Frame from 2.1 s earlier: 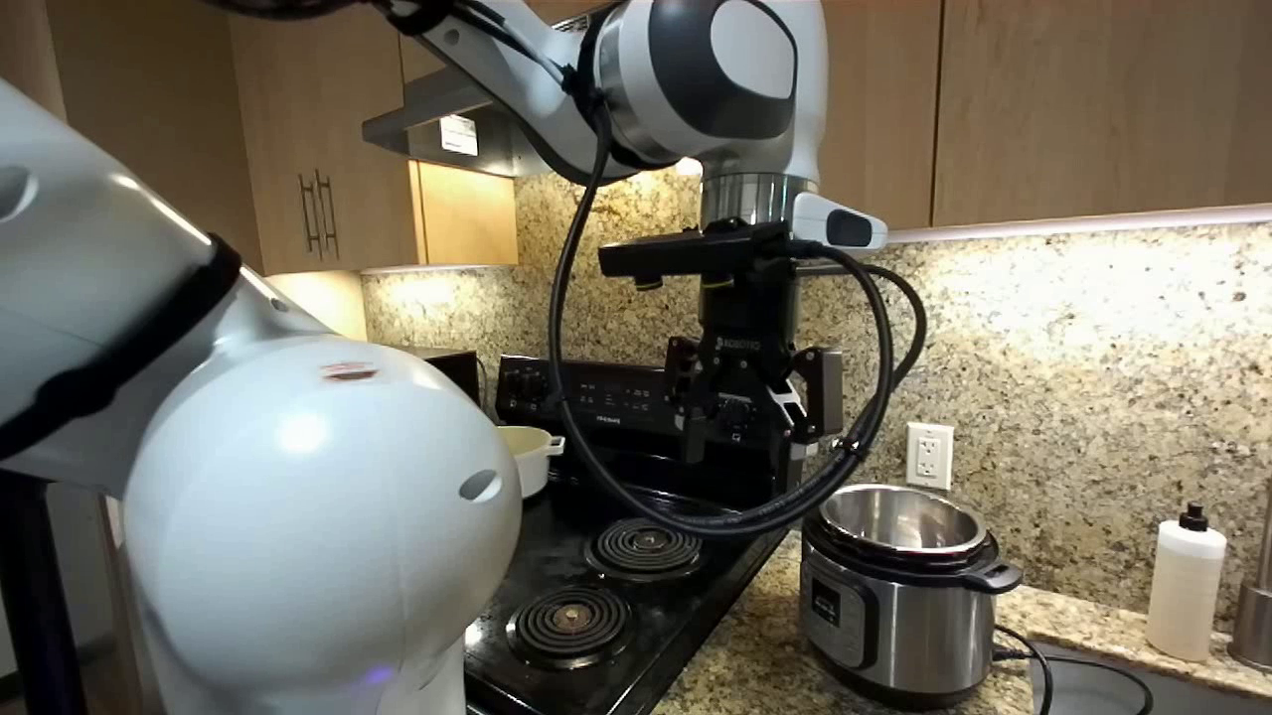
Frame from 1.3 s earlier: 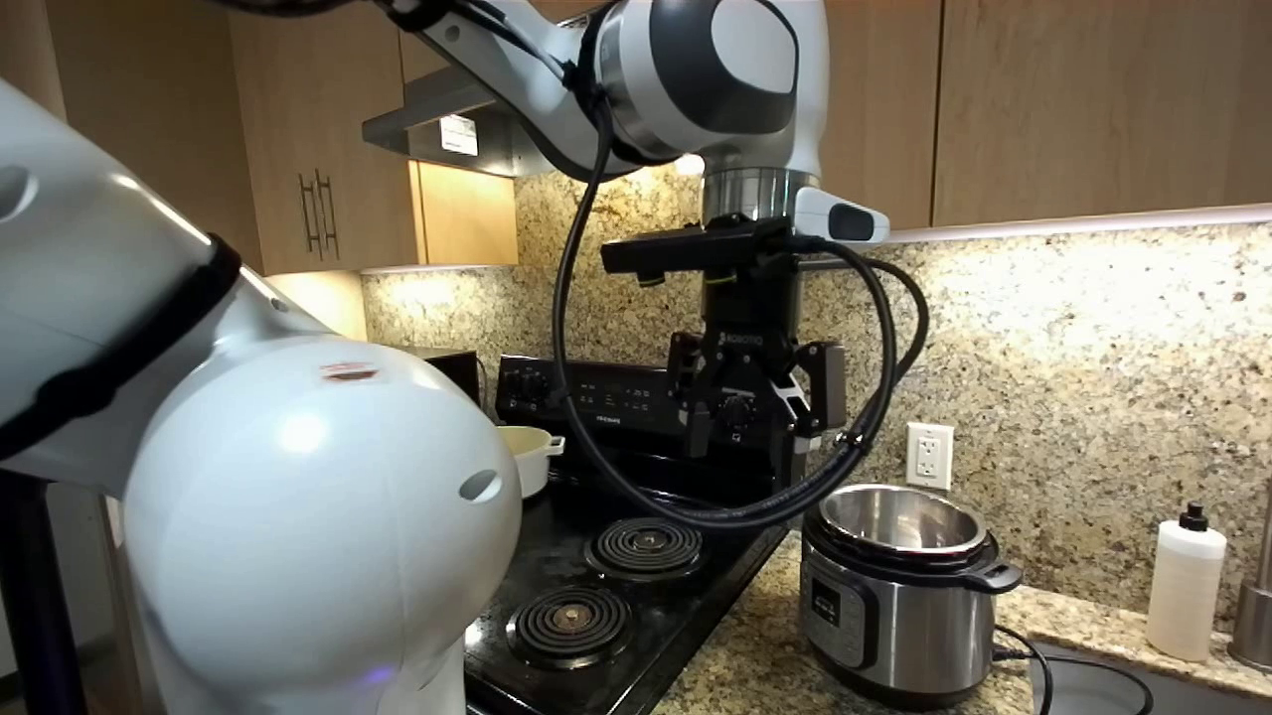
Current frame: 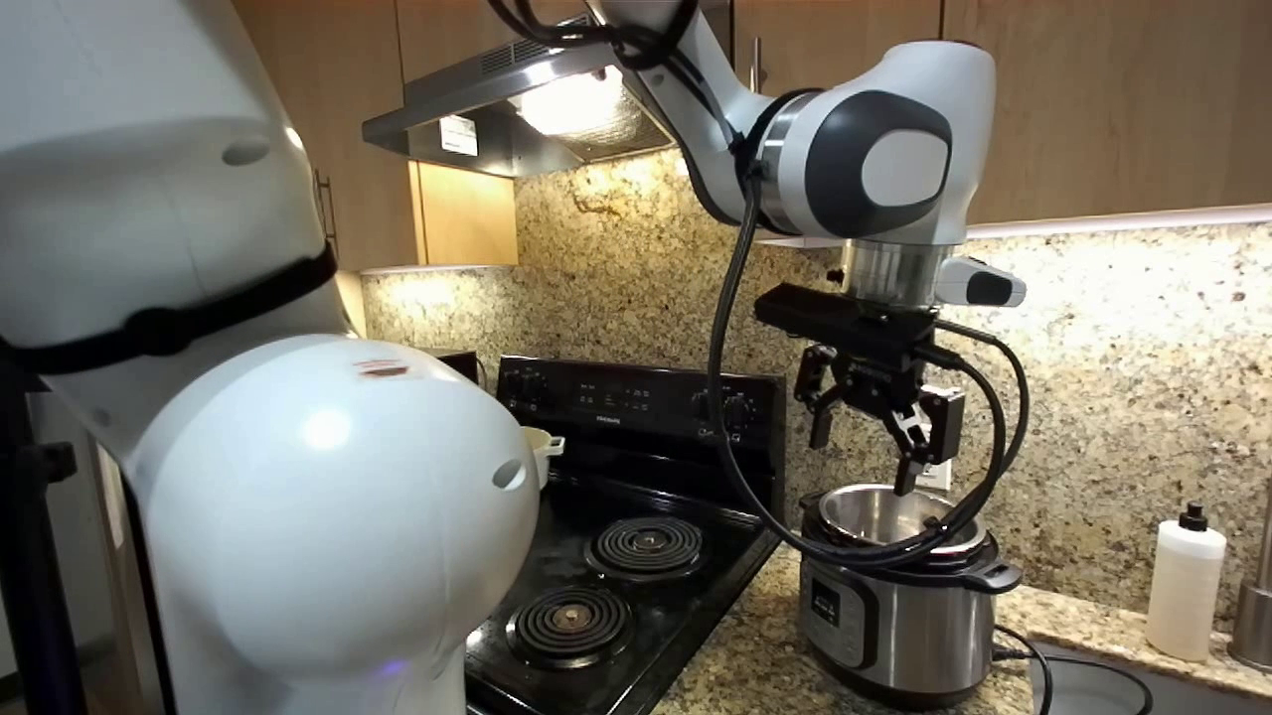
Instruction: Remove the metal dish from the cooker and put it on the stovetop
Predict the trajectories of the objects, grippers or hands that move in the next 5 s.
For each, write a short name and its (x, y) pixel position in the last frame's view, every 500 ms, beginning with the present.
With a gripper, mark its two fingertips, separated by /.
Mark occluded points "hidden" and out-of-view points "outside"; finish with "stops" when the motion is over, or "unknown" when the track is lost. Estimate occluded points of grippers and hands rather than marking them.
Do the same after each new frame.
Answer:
gripper: (900, 491)/(822, 450) (884, 504)/(812, 457) (913, 554)/(848, 491) (910, 561)/(851, 495) (927, 544)/(869, 481) (968, 559)/(908, 496) (975, 572)/(914, 510) (973, 565)/(913, 505) stops

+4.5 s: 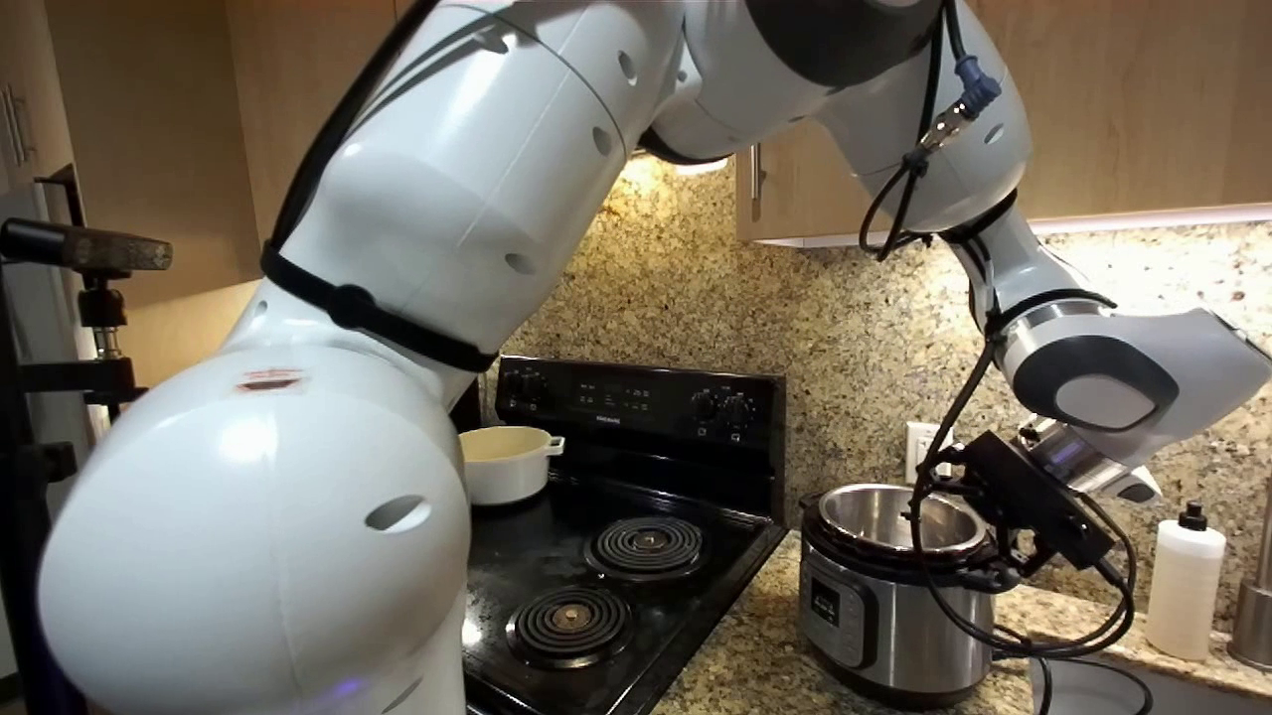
gripper: (971, 566)/(915, 507) (974, 559)/(918, 501) (959, 544)/(903, 489) (950, 545)/(896, 497) (915, 549)/(891, 525) (885, 533)/(876, 522) (881, 530)/(874, 519) (875, 530)/(868, 518) (869, 521)/(862, 510) (873, 494)/(869, 488) (864, 480)/(846, 452)

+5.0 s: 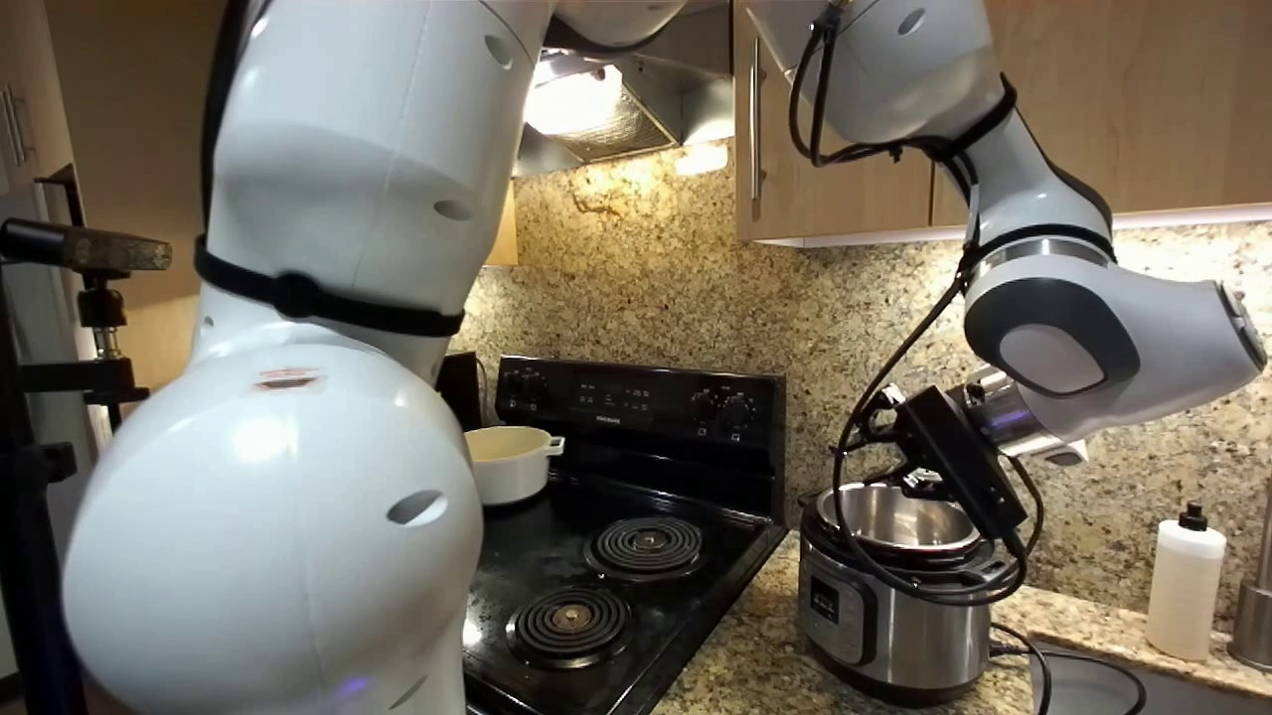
gripper: (864, 480)/(846, 452) (910, 533)/(877, 471) (950, 547)/(911, 480) (931, 539)/(894, 476) (925, 546)/(892, 483) (937, 543)/(906, 478) (940, 542)/(911, 476) (976, 571)/(946, 498) (960, 559)/(931, 489) (934, 549)/(907, 482) (924, 550)/(898, 484)

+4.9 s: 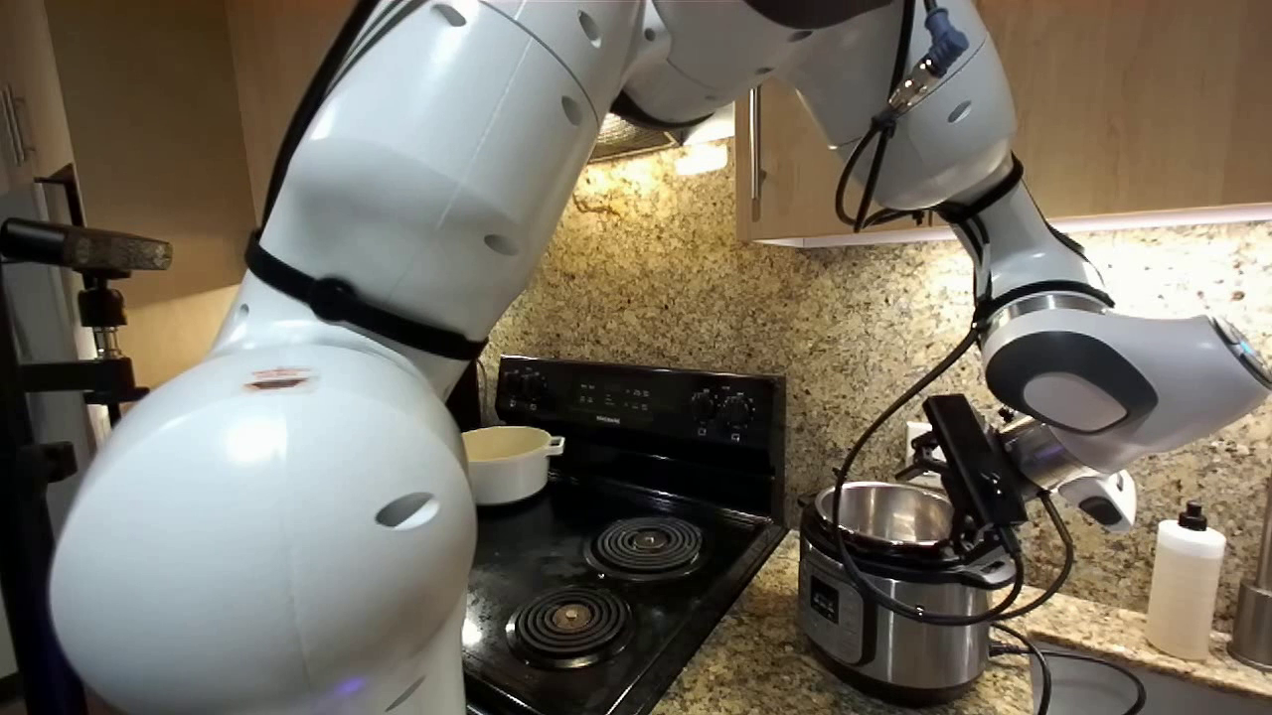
stainless steel inner pot: (894, 552) (893, 550) (892, 550) (893, 545) (894, 538) (893, 522) (890, 503) (879, 484) (855, 459) (823, 448) (795, 489)
gripper: (927, 550)/(901, 483) (916, 557)/(892, 503) (889, 563)/(878, 539) (896, 547)/(895, 545) (902, 528)/(900, 525) (899, 497)/(896, 494) (873, 460)/(870, 458) (859, 450)/(857, 447) (843, 428)/(841, 426) (834, 425)/(832, 423) (822, 439)/(821, 437)

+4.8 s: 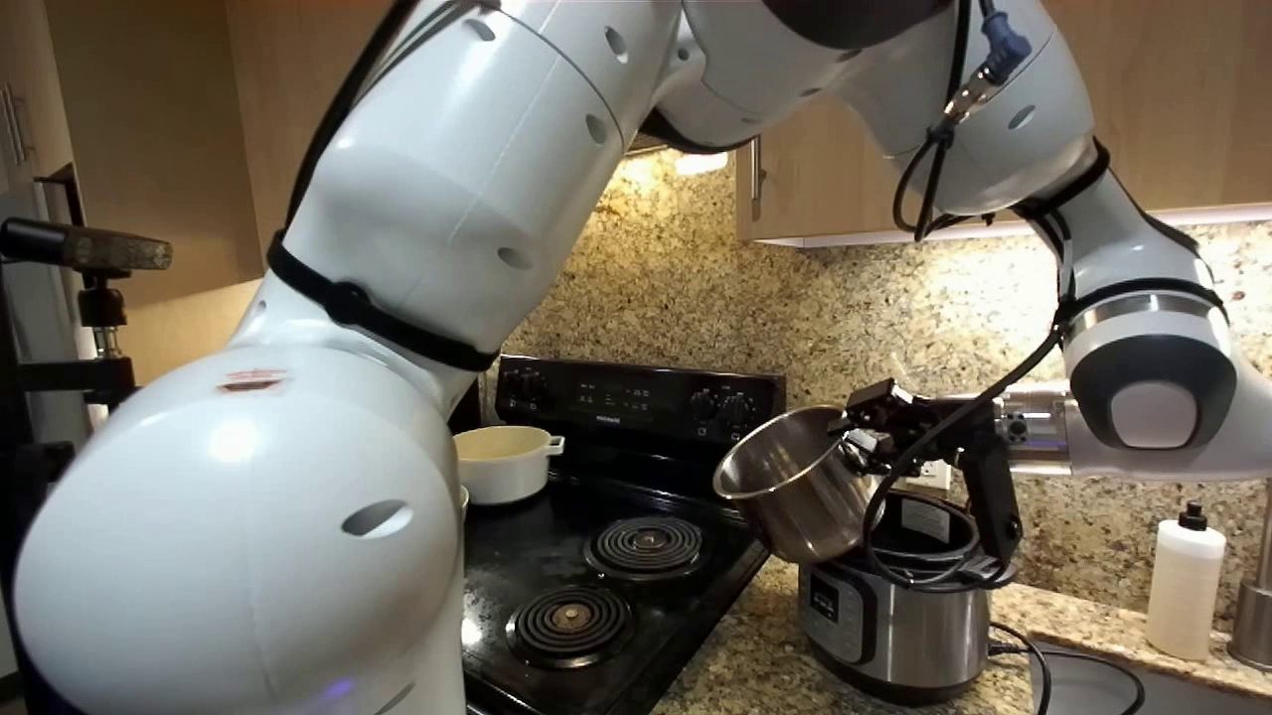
stainless steel inner pot: (799, 489) (790, 489) (781, 493) (773, 498) (765, 503) (762, 503) (743, 503) (720, 503) (697, 503) (681, 511) (666, 520)
gripper: (825, 433)/(824, 430) (821, 440)/(820, 437) (815, 437)/(815, 435) (809, 446)/(809, 445) (801, 453)/(801, 451) (798, 452)/(798, 450) (798, 456)/(798, 454) (770, 475)/(770, 471) (744, 453)/(745, 449) (730, 469)/(731, 466) (712, 476)/(713, 473)

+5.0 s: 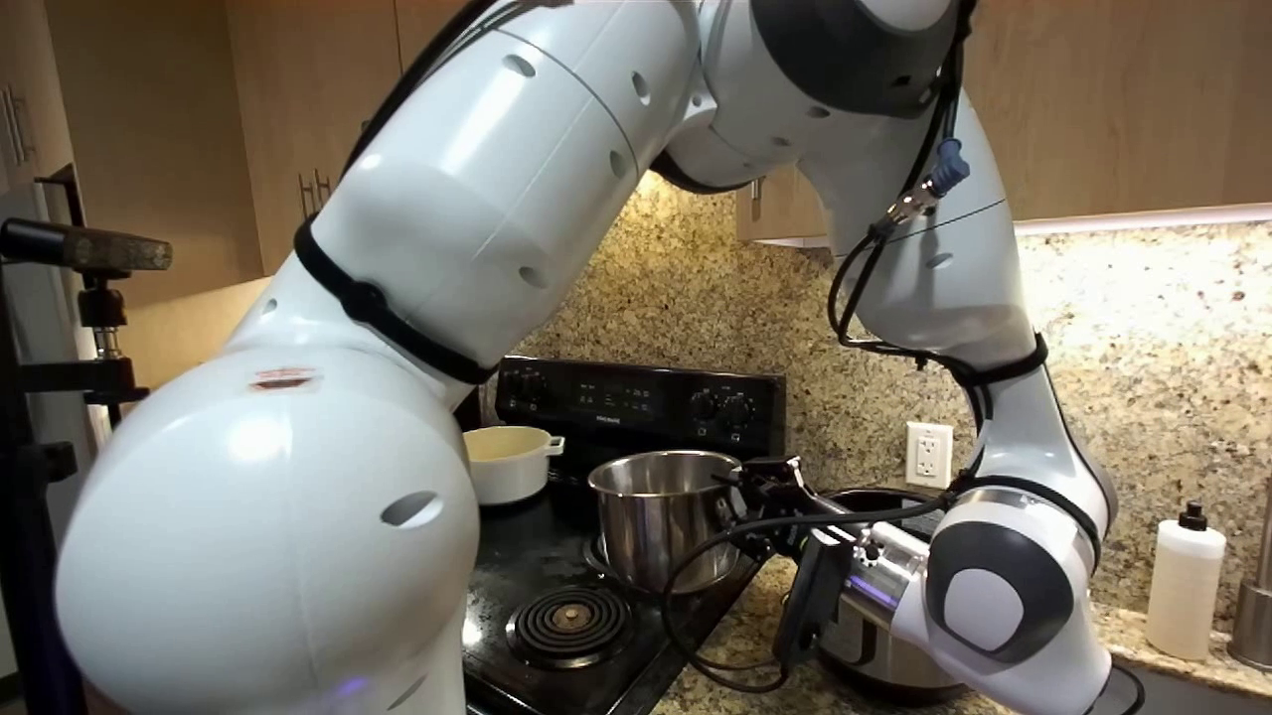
stainless steel inner pot: (666, 520) (659, 518) (652, 516) (641, 518) (614, 534) (594, 548) (589, 559) (582, 569) (572, 575) (564, 580) (561, 579)
gripper: (712, 476)/(713, 473) (695, 474)/(695, 471) (683, 466)/(683, 464) (682, 477)/(683, 474) (659, 498)/(659, 495) (635, 510)/(636, 507) (632, 529)/(633, 527) (630, 530)/(631, 528) (624, 537)/(624, 534) (610, 537)/(611, 534) (606, 537)/(607, 535)

